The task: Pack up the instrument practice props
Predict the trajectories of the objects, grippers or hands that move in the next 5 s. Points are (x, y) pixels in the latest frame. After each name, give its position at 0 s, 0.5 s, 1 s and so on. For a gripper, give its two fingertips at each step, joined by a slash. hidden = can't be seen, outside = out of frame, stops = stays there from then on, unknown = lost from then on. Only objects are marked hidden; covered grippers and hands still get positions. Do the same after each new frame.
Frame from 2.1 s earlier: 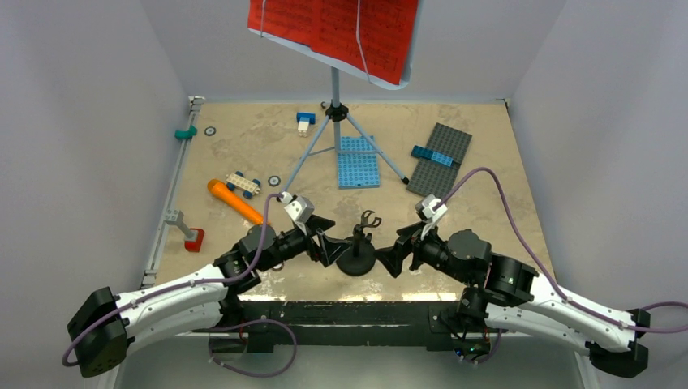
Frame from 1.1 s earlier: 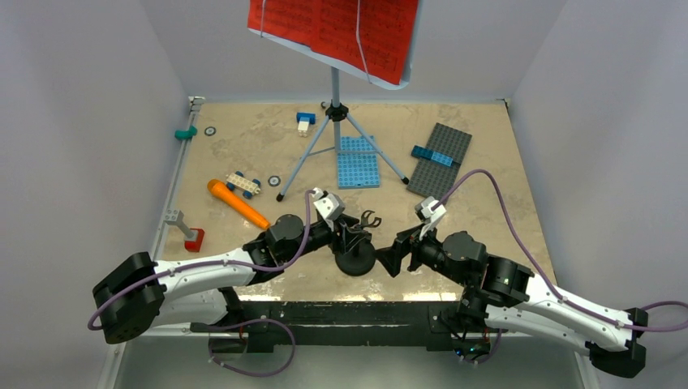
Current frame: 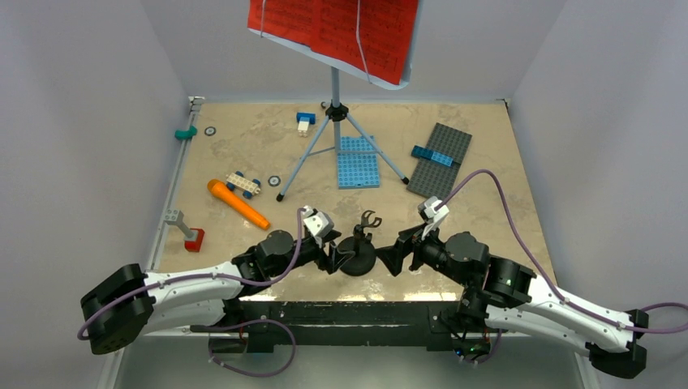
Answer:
black round-base microphone stand: (359, 247) (359, 247) (359, 246) (327, 239) (271, 227) (243, 232) (236, 231) (236, 227) (236, 232) stops
robot's left gripper: (342, 234)/(354, 251) (356, 239)/(365, 253) (362, 239)/(365, 243) (338, 223)/(342, 226) (261, 209)/(266, 209) (236, 219)/(240, 217) (227, 218)/(231, 216) (227, 212)/(232, 210) (218, 217)/(242, 206) (220, 223)/(253, 208) (231, 192)/(266, 183)

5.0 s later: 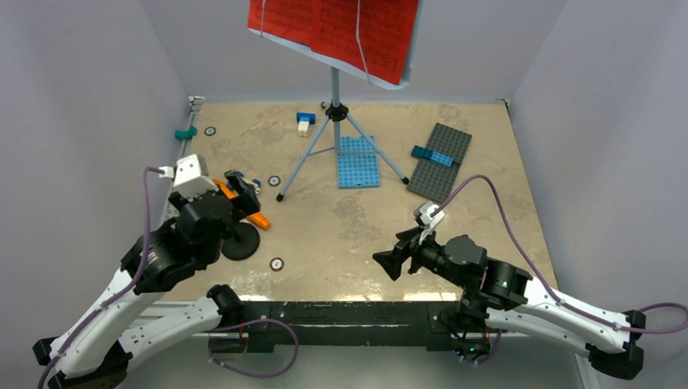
light blue tripod music stand: (337, 77) (337, 77) (337, 77) (340, 79) (344, 81) (356, 88) (365, 93) stops
red sheet music page with curling top: (364, 32) (364, 32) (364, 32) (368, 35) (373, 38) (384, 48) (393, 57) stops
flat red sheet music page: (283, 19) (283, 19) (283, 19) (287, 20) (292, 21) (307, 25) (320, 28) stops
robot's left gripper: (217, 198)/(253, 186) (298, 178)/(328, 185) (290, 200)/(317, 208) (288, 202)/(314, 210) (292, 203)/(318, 211) (297, 203)/(323, 210) (303, 198)/(331, 204) (298, 169)/(328, 171) (317, 159)/(342, 169) (322, 164)/(334, 170) (325, 167)/(327, 169)
robot's right gripper: (373, 255)/(395, 235) (377, 187)/(405, 182) (359, 146)/(382, 137) (369, 142)/(376, 138) (374, 146)/(377, 145) (383, 159)/(386, 157) (390, 176)/(393, 174) stops

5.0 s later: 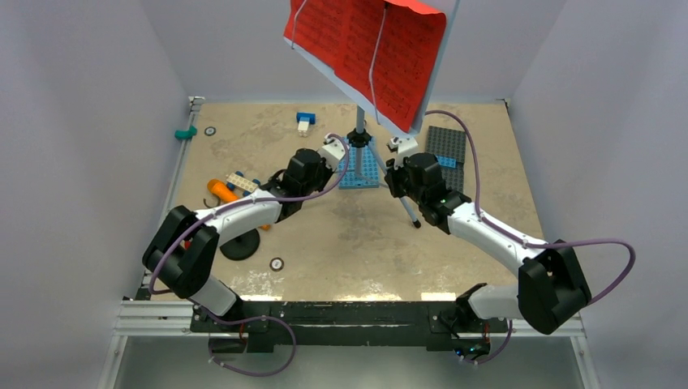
light blue tripod music stand: (363, 93) (358, 96) (354, 97) (348, 94) (354, 95) (355, 98) stops
red sheet music page with curling top: (390, 56) (394, 61) (397, 64) (394, 61) (408, 62) (411, 65) (412, 70) stops
flat red sheet music page: (317, 29) (305, 37) (294, 45) (285, 46) (292, 49) (290, 53) (286, 56) stops
robot's left gripper: (325, 169)/(327, 171) (323, 185)/(326, 186) (324, 196)/(328, 197) (323, 198)/(327, 199) (331, 202)/(335, 203) (333, 206)/(336, 207) (333, 216)/(337, 217) (327, 215)/(350, 218) (331, 200)/(365, 209) (343, 179)/(368, 205) (375, 130)/(396, 170)
robot's right gripper: (387, 177)/(390, 176) (386, 181)/(389, 179) (386, 181)/(389, 180) (382, 176)/(385, 174) (383, 183)/(396, 175) (380, 191)/(400, 182) (377, 201)/(396, 192) (386, 195)/(409, 188) (424, 194)/(446, 188) (440, 189)/(458, 173) (461, 151)/(478, 139)

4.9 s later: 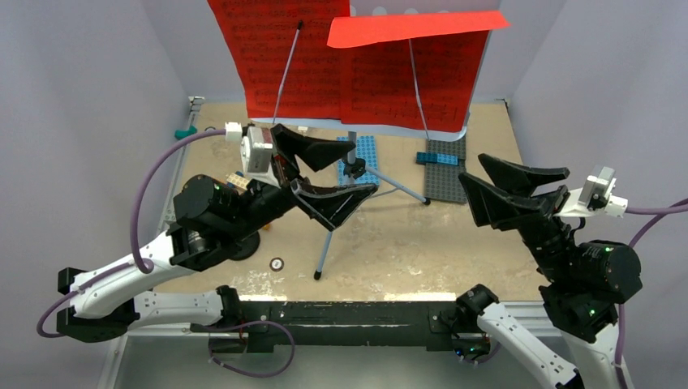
red sheet music page with curling top: (413, 71) (413, 71) (413, 71) (413, 71) (413, 71) (413, 71) (413, 71) (413, 72) (413, 73) (425, 77) (447, 82)
robot's left gripper: (357, 145)/(377, 184) (407, 108)/(434, 147) (397, 85)/(427, 109) (399, 82)/(428, 104) (406, 80)/(433, 101) (417, 82)/(432, 94) (423, 80)/(433, 87) (427, 77)/(435, 83) (428, 76)/(432, 79) (430, 79)/(430, 79) (425, 80)/(425, 80)
robot's right gripper: (462, 168)/(479, 151) (459, 139)/(478, 131) (461, 119)/(479, 113) (444, 117)/(460, 114) (446, 115)/(450, 114) (449, 114)/(449, 114) (449, 114)/(449, 114) (448, 115)/(448, 115) (448, 115)/(448, 115) (453, 117)/(453, 117) (487, 138)/(487, 138)

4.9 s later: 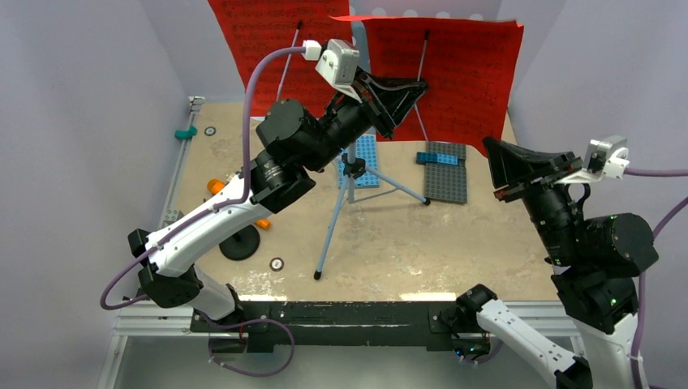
red sheet music page with curling top: (443, 82) (475, 85) (430, 117) (406, 155) (408, 223) (409, 249) (397, 226) (401, 198) (419, 170) (436, 142) (440, 140)
robot's left gripper: (426, 81)/(426, 81) (420, 80)/(420, 80) (416, 80)/(416, 80) (413, 79)/(413, 79) (391, 82)/(418, 100) (365, 108)/(394, 136) (317, 155)/(338, 180) (297, 182)/(316, 197) (294, 193)/(312, 205) (305, 198)/(326, 207) (315, 204)/(338, 212)
robot's right gripper: (487, 134)/(487, 134) (483, 175)/(483, 175) (485, 196)/(485, 196) (535, 249)/(535, 249) (485, 243)/(485, 243) (443, 219)/(443, 219) (420, 195)/(420, 195) (426, 170)/(426, 170) (458, 122)/(458, 122) (478, 102)/(478, 102) (466, 133)/(466, 133)

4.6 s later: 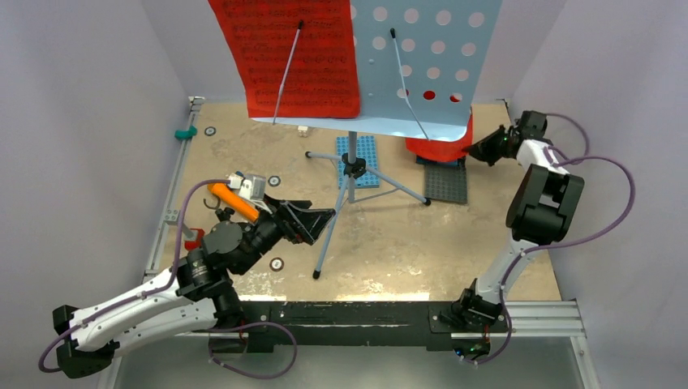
red sheet music page with curling top: (440, 135) (440, 141) (441, 147) (442, 152) stops
robot's left gripper: (312, 202)/(334, 210) (313, 203)/(334, 211) (310, 211)/(331, 217) (310, 212)/(331, 217) (304, 212)/(326, 214) (283, 201)/(308, 201) (271, 196)/(297, 201) (235, 153)/(264, 169) (233, 86)/(280, 107) (247, 70)/(299, 93) (240, 68)/(293, 89)
robot's right gripper: (464, 148)/(464, 148) (466, 133)/(466, 133) (462, 165)/(462, 165) (461, 164)/(472, 178) (449, 137)/(463, 149) (410, 188)/(426, 186) (368, 227)/(382, 210) (338, 173)/(372, 142) (343, 114)/(384, 100) (321, 114)/(362, 104) (331, 108)/(374, 103)

